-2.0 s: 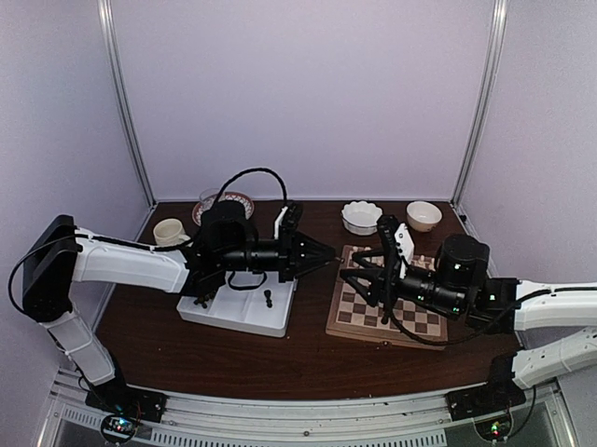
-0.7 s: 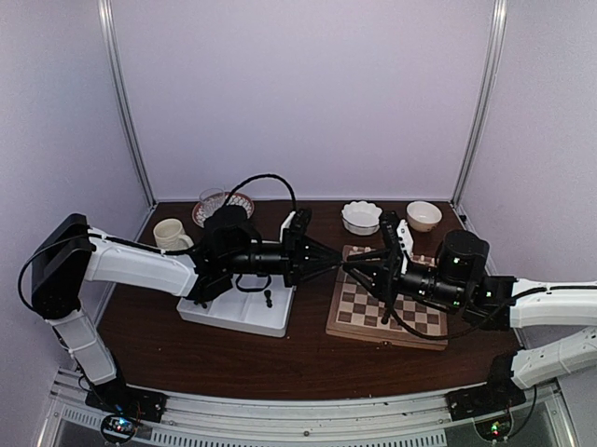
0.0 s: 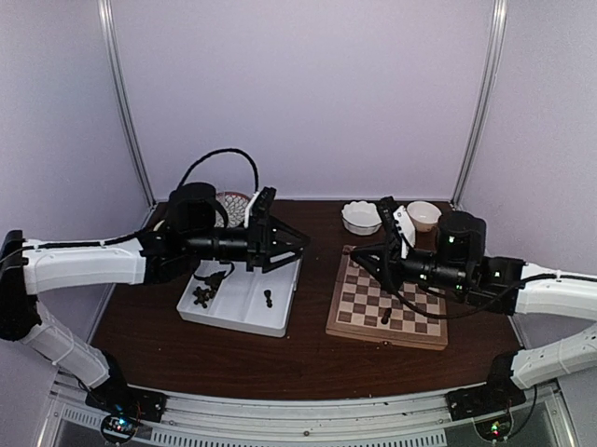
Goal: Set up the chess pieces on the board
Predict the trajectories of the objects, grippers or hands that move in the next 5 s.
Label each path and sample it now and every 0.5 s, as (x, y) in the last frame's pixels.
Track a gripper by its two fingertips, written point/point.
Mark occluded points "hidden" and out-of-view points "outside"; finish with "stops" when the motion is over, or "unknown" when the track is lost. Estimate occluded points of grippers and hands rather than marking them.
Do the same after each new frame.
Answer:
small dark pawn: (349, 252) hidden hidden hidden hidden (384, 307) stops
robot's left gripper: (303, 254)/(310, 242) (244, 253)/(265, 258) (222, 268)/(243, 279) (218, 261)/(240, 271) (219, 262)/(241, 272) (220, 263)/(242, 274) (221, 265)/(243, 276) (221, 264)/(243, 275) (221, 264)/(243, 275) (221, 264)/(243, 275) (231, 267)/(251, 280)
robot's right gripper: (351, 252)/(353, 251) (365, 260)/(367, 258) (376, 293)/(378, 291) (383, 292)/(385, 290) (383, 302)/(385, 300) (384, 306)/(386, 304) (385, 307)/(387, 305) (384, 309)/(389, 304) (382, 306)/(388, 301) (374, 297)/(381, 291) (360, 249)/(370, 243)

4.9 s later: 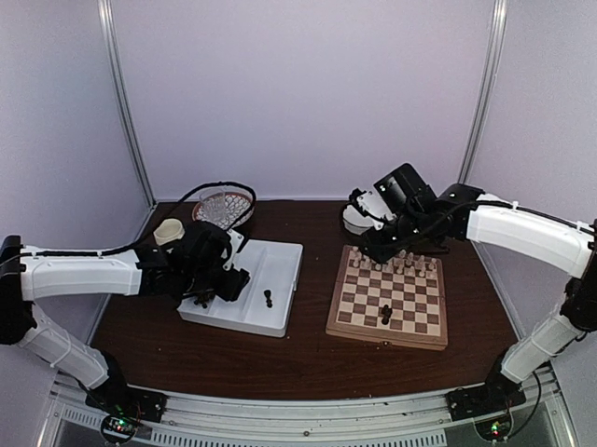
slender dark chess piece: (268, 298) (268, 298) hidden hidden hidden hidden (294, 299) (305, 306) (307, 312) (305, 317) (304, 317)
robot's left gripper: (228, 267)/(248, 280) (245, 284)/(264, 295) (258, 292)/(274, 299) (262, 297)/(273, 303) (256, 295)/(259, 297) (276, 294)/(279, 296) (291, 305)/(293, 308) (301, 312)/(303, 314) (305, 317)/(306, 319) (303, 324)/(304, 325) (301, 322)/(303, 325)
robot's right gripper: (362, 250)/(372, 244) (353, 256)/(364, 250) (352, 251)/(363, 245) (352, 252)/(363, 246) (348, 257)/(359, 251) (321, 284)/(334, 266) (325, 328)/(336, 282) (311, 335)/(313, 300) (311, 334)/(311, 307) (304, 326)/(304, 312) (304, 324)/(303, 314)

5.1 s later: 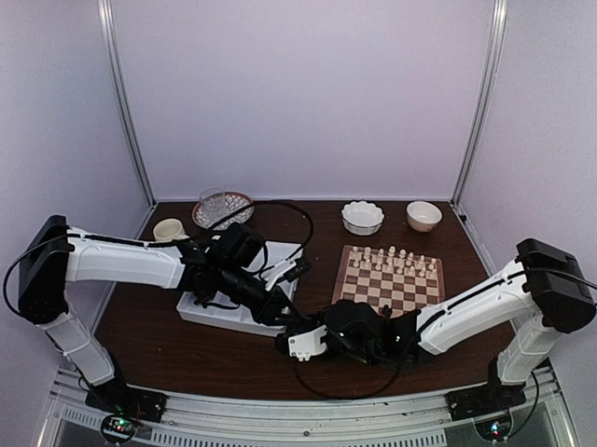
slender dark chess piece: (304, 317) hidden (307, 286) (304, 259) (295, 267) (292, 269) (290, 270) (290, 269) (290, 268) (292, 270) (295, 275)
robot's left gripper: (300, 318)/(302, 323) (287, 303)/(292, 317) (272, 268)/(282, 288) (272, 268)/(286, 287) (280, 266)/(292, 285) (287, 271)/(295, 285) (290, 278)/(294, 284) (290, 277)/(293, 283) (290, 277)/(293, 283) (292, 278)/(295, 284) (296, 282)/(299, 289)
robot's right gripper: (304, 322)/(304, 318) (309, 319)/(309, 316) (310, 288)/(312, 284) (300, 263)/(302, 261) (291, 273)/(292, 272) (286, 276)/(287, 275) (283, 279)/(288, 274) (286, 279)/(295, 269) (281, 276)/(296, 258) (295, 271)/(307, 258) (297, 279)/(307, 268)

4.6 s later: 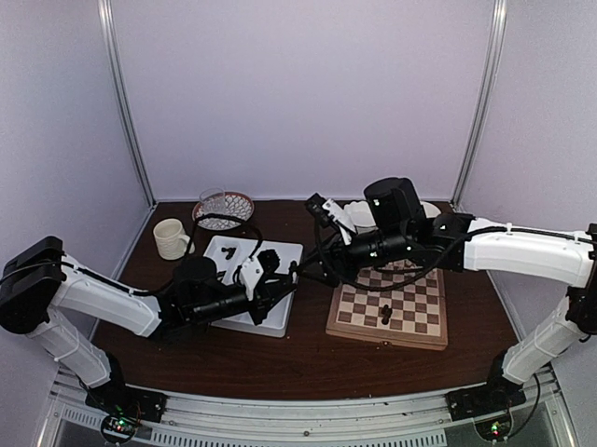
slender dark chess piece: (293, 270) (296, 277) (298, 281) (299, 277) (337, 279) (384, 289) (405, 312) (402, 318) (398, 319) stops
robot's left gripper: (292, 279)/(296, 285) (297, 284)/(300, 290) (298, 287)/(301, 294) (299, 286)/(303, 296) (293, 276)/(304, 299) (273, 266)/(290, 289) (263, 260)/(291, 290) (255, 258)/(286, 286) stops
robot's right gripper: (297, 271)/(308, 258) (297, 280)/(307, 271) (299, 279)/(304, 274) (300, 277)/(302, 275) (324, 261)/(326, 258) (391, 286)/(394, 284) (407, 306)/(410, 303) (402, 312)/(405, 310) (399, 314)/(402, 313) (397, 315)/(400, 313) (393, 318)/(404, 312)

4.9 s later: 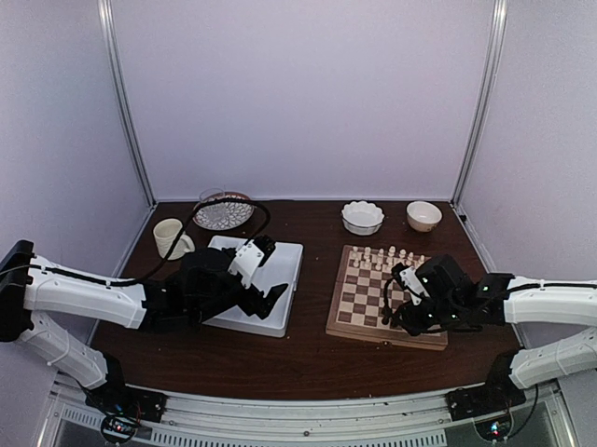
dark chess piece with wide base: (229, 252) hidden hidden hidden (229, 252) (229, 252) (228, 254) (226, 256) (225, 259) (222, 262) (221, 263)
robot's left gripper: (255, 258)/(286, 286) (255, 258)/(286, 286) (246, 253)/(281, 276) (212, 253)/(241, 260) (205, 260)/(221, 262) (215, 251)/(226, 252) (218, 248)/(231, 249) (222, 248)/(236, 249) (222, 253)/(232, 253) (212, 250)/(228, 250) (211, 254)/(221, 255)
robot's right gripper: (394, 318)/(403, 313) (396, 305)/(411, 297) (363, 248)/(396, 236) (335, 247)/(366, 236) (343, 249)/(375, 237) (350, 246)/(382, 234) stops

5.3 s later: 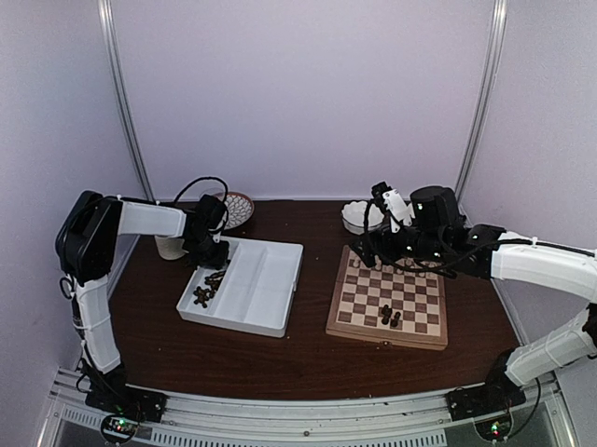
dark chess piece with wide base: (221, 263) (219, 258) (214, 247) (236, 260) (254, 261) (273, 269) (283, 263) (286, 260) (289, 261) (290, 262) (292, 265)
robot's left gripper: (213, 263)/(222, 264) (217, 266)/(221, 266) (212, 247)/(216, 247) (232, 266)/(236, 266) (250, 266)/(253, 268) (270, 274)/(272, 275) (278, 269)/(279, 271) (280, 267)/(280, 269) (282, 268)/(281, 270) (284, 268)/(283, 270) (287, 273)/(285, 275)
robot's right gripper: (350, 242)/(381, 230) (350, 243)/(381, 230) (354, 238)/(386, 226) (373, 227)/(408, 220) (360, 236)/(393, 227) (319, 291)/(346, 256) (308, 294)/(329, 261) (304, 284)/(320, 258) (301, 275)/(314, 259) (301, 274)/(306, 260) (299, 277)/(301, 266)

